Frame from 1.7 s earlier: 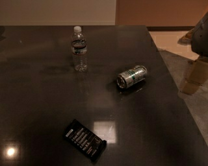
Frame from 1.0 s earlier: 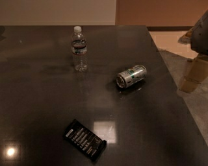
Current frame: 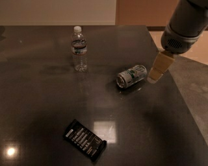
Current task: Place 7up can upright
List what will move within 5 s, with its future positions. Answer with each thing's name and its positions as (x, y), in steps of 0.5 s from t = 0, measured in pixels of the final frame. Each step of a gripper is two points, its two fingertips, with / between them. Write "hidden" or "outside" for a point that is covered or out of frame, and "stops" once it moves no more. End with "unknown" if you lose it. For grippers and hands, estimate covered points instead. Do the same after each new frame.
robot gripper with tan fingers: (150, 82)/(176, 41) (141, 75)/(175, 45) (136, 70)/(177, 49) (133, 66)/(178, 51) (129, 64)/(175, 53) (124, 61)/(171, 55) (118, 57)/(165, 60) (116, 58)/(160, 68) (114, 58)/(154, 76) (112, 60)/(150, 80) (115, 61)/(151, 83)

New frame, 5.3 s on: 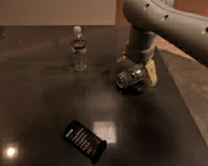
silver 7up can: (131, 76) (131, 76) (131, 77) (132, 74) (132, 66) (132, 59) (133, 53) (132, 49) (132, 45) stops
robot gripper with tan fingers: (118, 61)/(153, 85) (121, 64)/(151, 86) (125, 69)/(142, 83) (126, 66)/(143, 79) (125, 60)/(144, 68) (123, 54)/(144, 58) (122, 50)/(143, 51) (121, 45)/(140, 44) (122, 41)/(138, 38) (122, 43)/(137, 38) (122, 44)/(136, 39)

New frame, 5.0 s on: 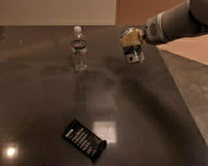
silver 7up can: (132, 46) (131, 46) (129, 48) (130, 53) (130, 58) (129, 61) (128, 64) (128, 67) (127, 69) (127, 69) (133, 73)
robot gripper with tan fingers: (122, 44)/(136, 39) (120, 44)/(135, 38) (119, 45)/(132, 38) (122, 52)/(133, 43) (123, 59)/(133, 48) (122, 62)/(131, 51) (122, 65)/(131, 54) (121, 69)/(131, 57) (121, 72)/(130, 60) (120, 72)/(130, 60) (122, 86)/(135, 52)

